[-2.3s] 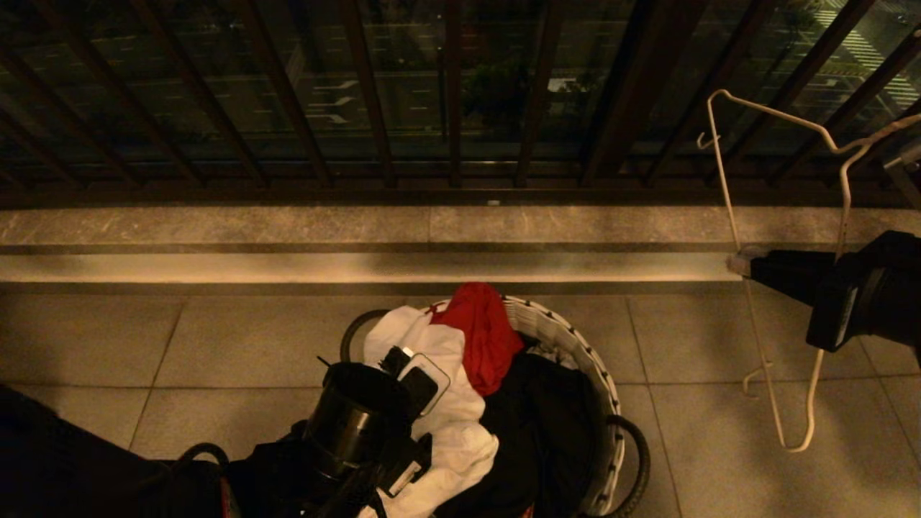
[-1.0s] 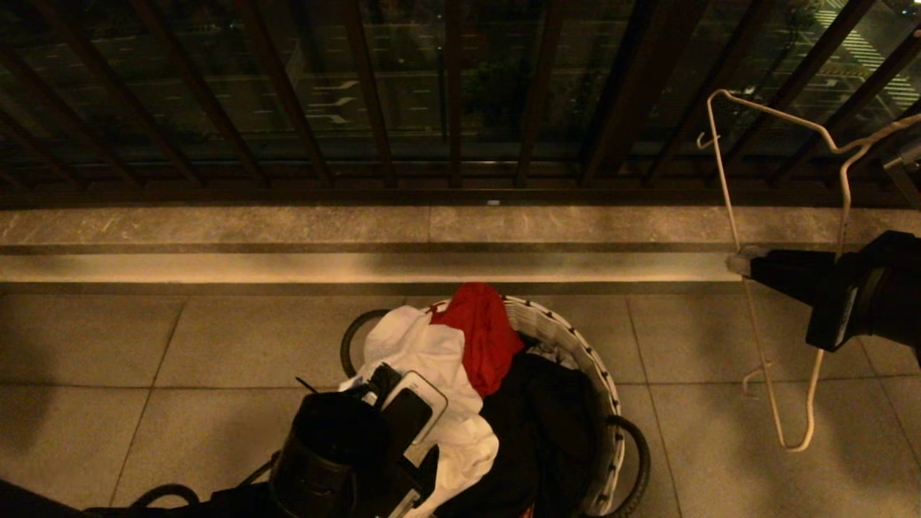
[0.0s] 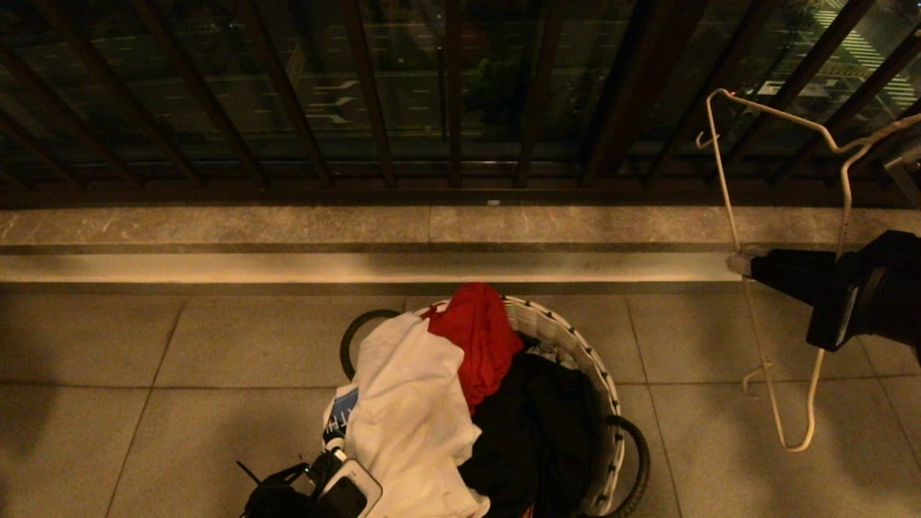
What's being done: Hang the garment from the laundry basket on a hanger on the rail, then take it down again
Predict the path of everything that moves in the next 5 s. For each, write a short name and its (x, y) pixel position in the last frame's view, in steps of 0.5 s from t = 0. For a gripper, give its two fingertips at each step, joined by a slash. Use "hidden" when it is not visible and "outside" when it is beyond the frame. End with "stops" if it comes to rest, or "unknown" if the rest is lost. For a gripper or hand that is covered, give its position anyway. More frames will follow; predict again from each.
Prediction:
robot's left gripper: (311, 465)/outside (325, 439)/(390, 500) (326, 409)/(393, 465) (287, 423)/(356, 480) (288, 442)/(353, 503) (284, 404)/(355, 456) (296, 394)/(370, 441) (320, 396)/(392, 442) (330, 372)/(405, 414) (327, 363)/(406, 403) (349, 373)/(425, 414)

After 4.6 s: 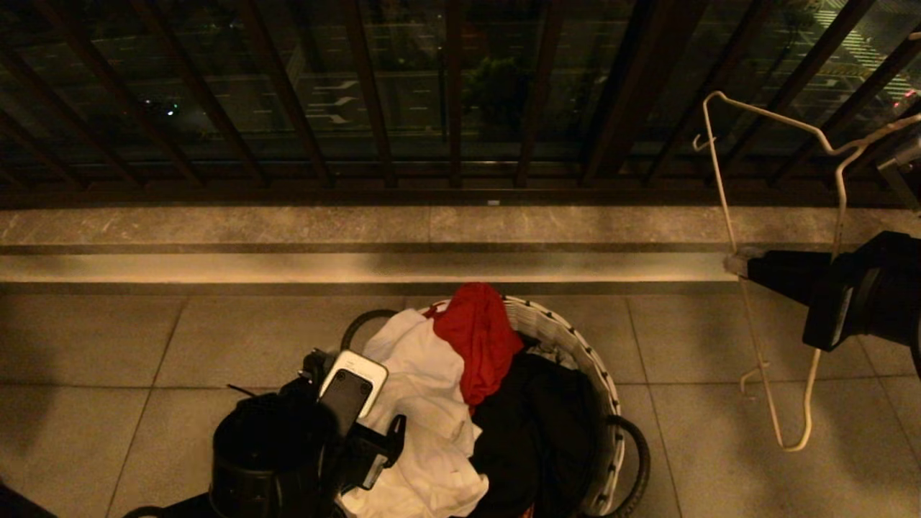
robot's left gripper: (330, 367)/(408, 408) (354, 369)/(430, 409) (369, 354)/(445, 393) (369, 352)/(446, 390) (383, 359)/(457, 400) (399, 363)/(470, 407) (405, 355)/(477, 397) (422, 363)/(460, 385) (436, 357)/(439, 358) (413, 302)/(416, 303) (411, 302)/(414, 304)

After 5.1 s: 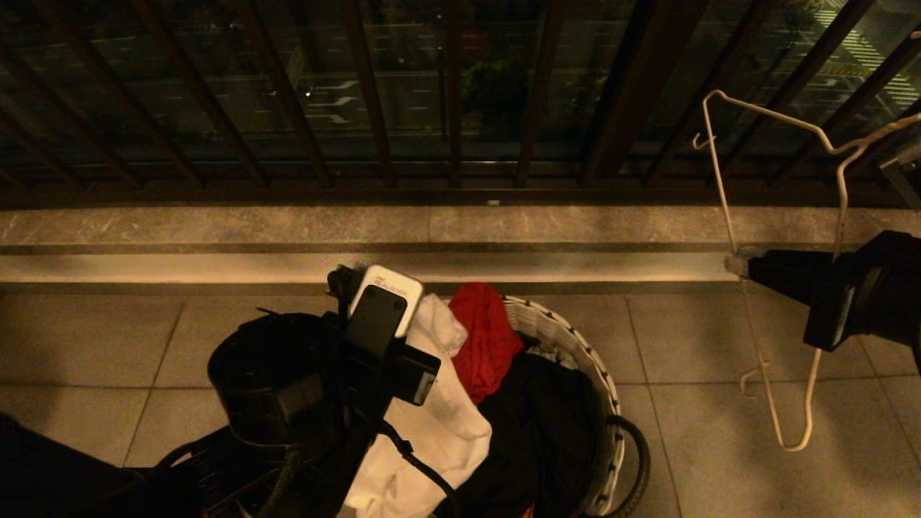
white printed T-shirt: (416, 411) (417, 413) (415, 414) (413, 417) (412, 422) (412, 426) (412, 431) (413, 431) (415, 411) (418, 386) (418, 377)
white wire hanger: (794, 256) (794, 256) (792, 258) (790, 261) (789, 262) (787, 263) (787, 263) (786, 264) (783, 278) (782, 315) (767, 349)
robot's left gripper: (412, 305)/(415, 306) (416, 311)/(419, 313) (416, 295)/(419, 296) (417, 297)/(420, 298) (418, 300)/(421, 301) (420, 304)/(423, 305) (421, 307)/(424, 308) (419, 306)/(422, 307) (415, 268)/(418, 269) (401, 220)/(404, 221) (404, 190)/(408, 190)
robot's right gripper: (729, 265)/(737, 261) (729, 265)/(738, 260) (727, 267)/(736, 262) (722, 271)/(731, 266) (720, 273)/(728, 268) (718, 274)/(726, 269) (718, 274)/(726, 269) (718, 274)/(725, 269) (711, 285)/(719, 280) (718, 334)/(724, 327) (728, 401)/(728, 391)

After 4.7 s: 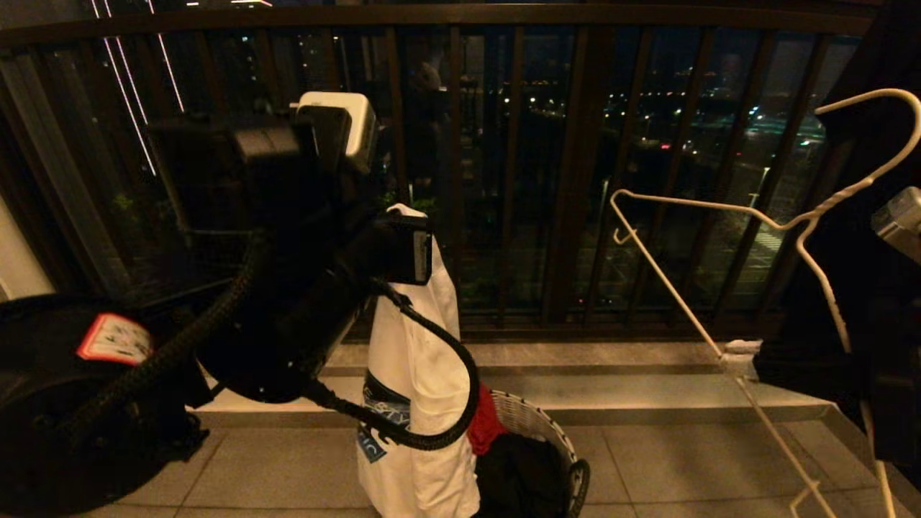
white printed T-shirt: (419, 378) (418, 377) (417, 376) (417, 381) (417, 388) (417, 394) (419, 396) (420, 397) (423, 399) (428, 392) (442, 393)
white wire hanger: (783, 329) (760, 359) (732, 387) (681, 405) (630, 396) (618, 394) (614, 388) (611, 382) (609, 367) (611, 343) (605, 340)
robot's left gripper: (395, 204)/(399, 205) (406, 188)/(409, 188) (389, 178)/(392, 178) (392, 187)/(395, 187) (401, 199)/(404, 199) (398, 208)/(401, 208) (411, 210)/(414, 210) (421, 209)/(424, 209) (434, 223)/(437, 223) (449, 225)/(452, 225) (490, 239)/(494, 238)
robot's right gripper: (724, 364)/(728, 356) (728, 418)/(726, 406) (723, 483)/(717, 464) outside/(683, 499) (632, 497)/(626, 477) (617, 492)/(613, 474) (609, 475)/(605, 457) (604, 470)/(602, 453) (597, 439)/(596, 425) (592, 406)/(593, 394) (590, 404)/(590, 392)

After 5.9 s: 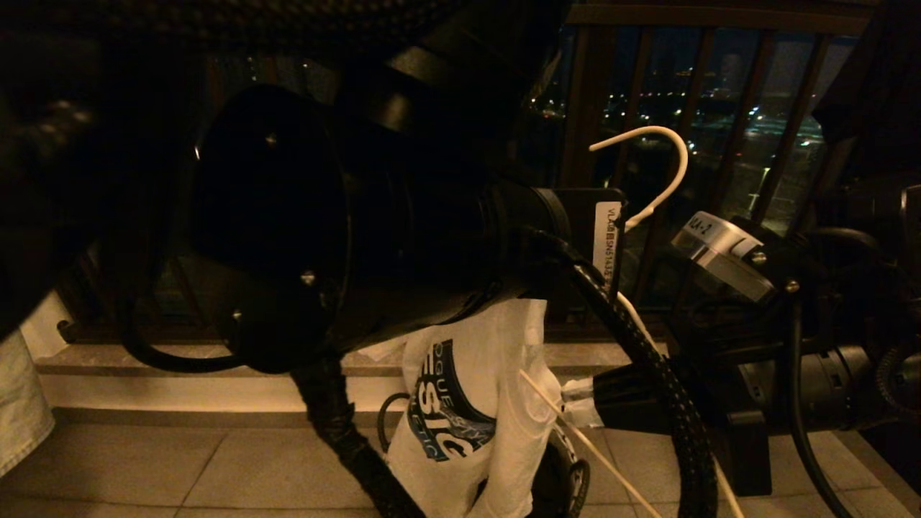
white printed T-shirt: (468, 396) (468, 398) (468, 388) (478, 381) (490, 374) (501, 367) (505, 367) (508, 370) (510, 364) (512, 358) (503, 354)
white wire hanger: (593, 338) (589, 353) (592, 355) (599, 346) (606, 335) (613, 325) (617, 319) (622, 321) (631, 319) (639, 317) (644, 317)
robot's left gripper: (566, 237)/(571, 237) (542, 231)/(547, 234) (545, 193)/(549, 196) (595, 169)/(599, 172) (639, 174)/(644, 177) (667, 174)/(672, 176) (677, 177)/(684, 179) (647, 173)/(713, 192) (571, 209)/(698, 268) (452, 176)/(537, 217) (343, 141)/(346, 143)
robot's right gripper: (569, 411)/(569, 399) (571, 429)/(569, 416) (574, 437)/(572, 423) (581, 427)/(579, 413) (586, 412)/(584, 399) (587, 410)/(584, 396) (589, 400)/(586, 387) (590, 395)/(588, 383) (590, 393)/(588, 380) (595, 388)/(593, 376) (617, 400)/(611, 384)

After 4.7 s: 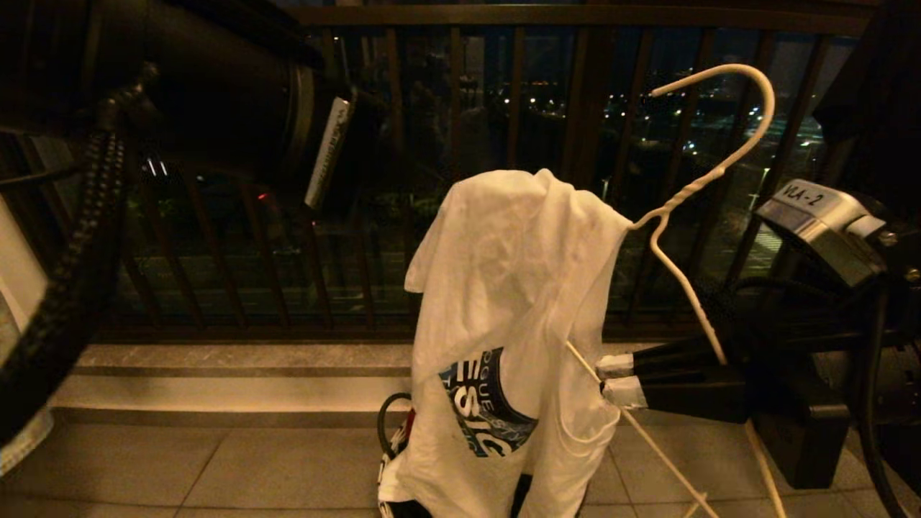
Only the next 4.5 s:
white printed T-shirt: (512, 355) (487, 364) (449, 403) (452, 399) (456, 393) (455, 395) (457, 393) (461, 392) (459, 394) (450, 399)
white wire hanger: (643, 317) (631, 332) (582, 390) (585, 387) (591, 380) (591, 381) (594, 376) (599, 368) (600, 361) (596, 357)
robot's left gripper: (398, 152)/(438, 172) (338, 143)/(341, 146) (358, 189)/(360, 192) (403, 176)/(424, 232) (432, 200)/(454, 277) (455, 200)/(478, 279) (473, 217)/(495, 294) (481, 230)/(503, 303) (486, 248)/(498, 285) (490, 259)/(493, 272)
robot's right gripper: (608, 388)/(604, 375) (606, 421)/(599, 404) (572, 503)/(564, 481) (574, 488)/(566, 468) (585, 476)/(577, 455) (583, 477)/(575, 457) (584, 475)/(577, 455) (586, 469)/(578, 449) (591, 448)/(584, 430) (592, 432)/(586, 414)

